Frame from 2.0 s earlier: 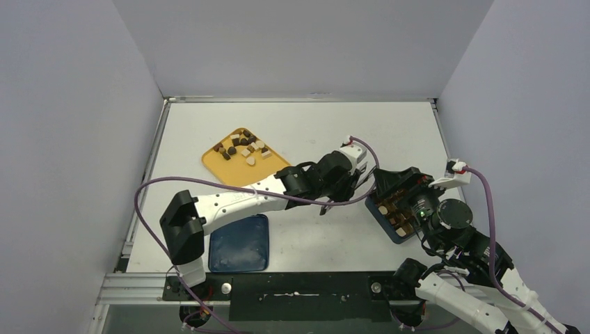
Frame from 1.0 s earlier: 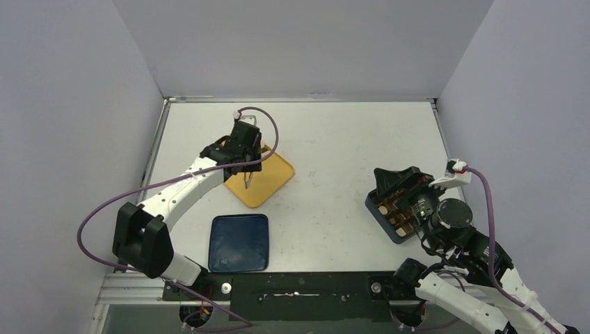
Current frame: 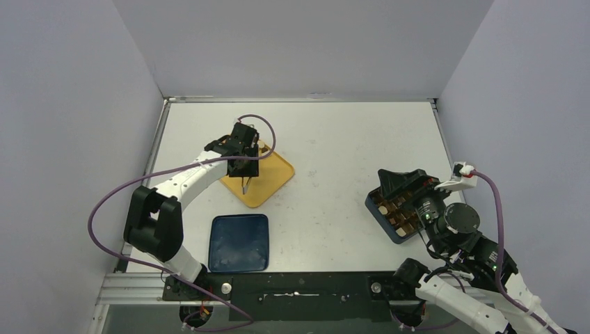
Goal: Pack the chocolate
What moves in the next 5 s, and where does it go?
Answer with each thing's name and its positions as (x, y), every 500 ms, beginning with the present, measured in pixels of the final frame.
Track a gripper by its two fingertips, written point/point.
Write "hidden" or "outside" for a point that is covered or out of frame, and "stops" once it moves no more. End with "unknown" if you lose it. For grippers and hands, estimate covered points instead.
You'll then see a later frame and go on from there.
metal tongs: (248, 167) (247, 166) (254, 167) (297, 178) (339, 189) (358, 196) (366, 198) (366, 194) (337, 176) (288, 162) (267, 162)
robot's left gripper: (244, 175)/(253, 174) (245, 174)/(251, 174) (252, 171)/(258, 171) (297, 178)/(302, 180) (338, 189)/(343, 192) (362, 196)/(367, 199) (365, 198)/(371, 202) (365, 192)/(372, 196) (340, 181)/(348, 184) (273, 162)/(282, 163) (258, 167)/(267, 166)

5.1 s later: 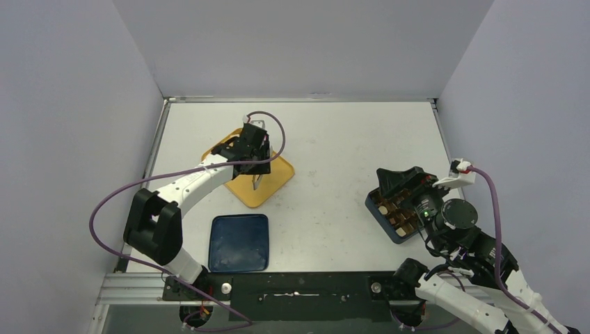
metal tongs: (261, 161) (260, 165) (259, 168) (261, 168) (277, 169) (328, 179) (358, 193) (368, 203) (370, 207) (369, 214) (367, 213)
white rectangular chocolate: hidden hidden hidden hidden hidden (355, 154) (386, 168) hidden hidden hidden hidden
robot's left gripper: (256, 169)/(266, 169) (257, 173)/(267, 172) (257, 173)/(263, 172) (257, 172)/(262, 172) (272, 171)/(276, 171) (328, 179)/(332, 180) (359, 195)/(362, 197) (369, 201)/(373, 203) (371, 206)/(375, 209) (368, 212)/(372, 215) (366, 212)/(371, 215)

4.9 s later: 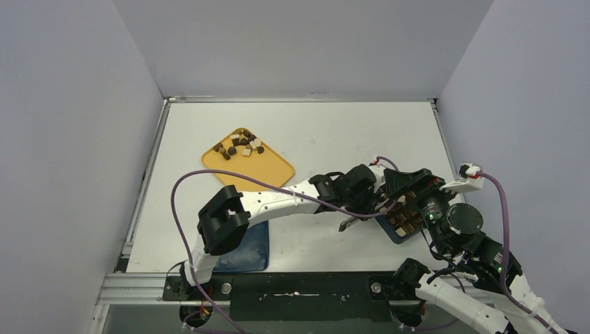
metal tongs: (368, 213) (365, 212) (344, 189) (269, 153) (244, 151) (242, 156) (248, 166) (285, 180) (322, 194) (353, 207) (362, 213)
robot's left gripper: (367, 212)/(371, 215) (364, 211)/(370, 215) (342, 188)/(348, 192) (265, 158)/(273, 159) (240, 162)/(249, 162) (237, 168)/(246, 168) (240, 168)/(245, 168) (256, 159)/(261, 159) (318, 181)/(322, 182) (359, 211)/(363, 214) (373, 217)/(377, 220)

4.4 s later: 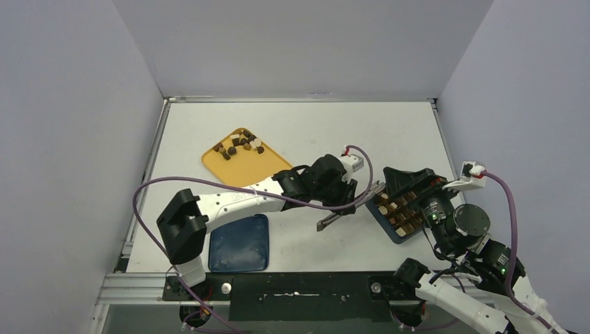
metal tongs: (351, 206) (359, 211) (368, 217) (373, 219) (352, 196) (325, 175) (277, 168) (229, 161) (218, 163) (221, 167) (224, 164)
robot's left gripper: (349, 207)/(353, 209) (370, 216)/(374, 219) (374, 219)/(379, 223) (374, 220)/(380, 225) (369, 209)/(375, 213) (315, 173)/(322, 174) (241, 156)/(249, 156) (222, 171)/(229, 170) (219, 175)/(227, 173) (221, 172)/(229, 170) (223, 170)/(228, 168)
robot's right gripper: (385, 167)/(409, 173) (385, 167)/(408, 174) (384, 167)/(407, 174) (384, 167)/(407, 174) (384, 167)/(407, 174) (383, 168)/(407, 175) (378, 168)/(402, 174) stops

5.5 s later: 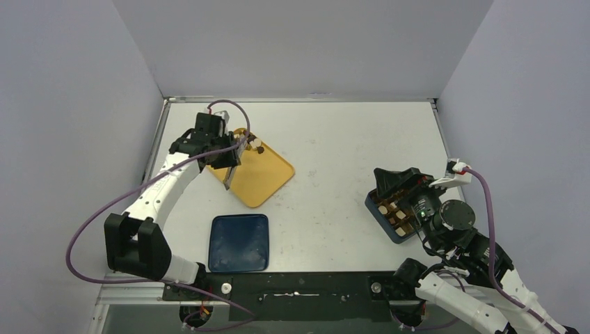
metal tongs: (236, 162) (293, 181) (349, 200) (378, 224) (383, 229) (384, 228) (387, 223) (380, 218) (344, 183) (266, 155) (224, 153)
robot's left gripper: (234, 164)/(239, 163) (298, 171)/(303, 171) (352, 200)/(356, 202) (376, 225)/(380, 228) (381, 229)/(385, 233) (380, 227)/(386, 232) (383, 223)/(389, 229) (379, 218)/(384, 222) (343, 183)/(349, 186) (259, 154)/(265, 154) (224, 161)/(230, 159)
robot's right gripper: (376, 168)/(401, 173) (385, 164)/(410, 171) (390, 162)/(415, 170) (409, 161)/(433, 172) (407, 161)/(432, 173) (406, 161)/(431, 173) (403, 161)/(429, 173) (402, 160)/(427, 172) (391, 157)/(416, 166) (366, 163)/(393, 169) (355, 167)/(381, 171)

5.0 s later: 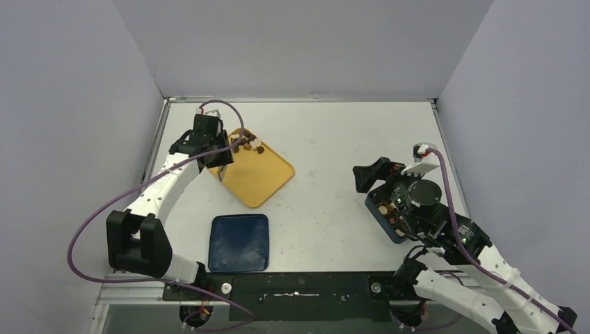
metal tongs: (221, 153) (208, 152) (210, 150) (214, 149) (217, 148) (220, 148) (223, 148) (252, 154) (302, 165) (342, 175) (361, 183)
robot's left gripper: (223, 161)/(230, 160) (209, 165)/(216, 162) (214, 164)/(220, 161) (217, 162)/(224, 160) (220, 162)/(227, 160) (221, 158)/(227, 156) (223, 160)/(228, 158) (235, 153)/(240, 153) (298, 163)/(301, 163) (351, 180)/(355, 181) (374, 189)/(377, 190)
robot's right gripper: (355, 167)/(382, 171) (355, 168)/(382, 171) (355, 168)/(383, 170) (357, 167)/(384, 169) (357, 165)/(384, 167) (357, 164)/(385, 167) (362, 165)/(389, 168) (367, 165)/(394, 169) (388, 160)/(415, 167) (394, 160)/(421, 167) (401, 162)/(427, 169)

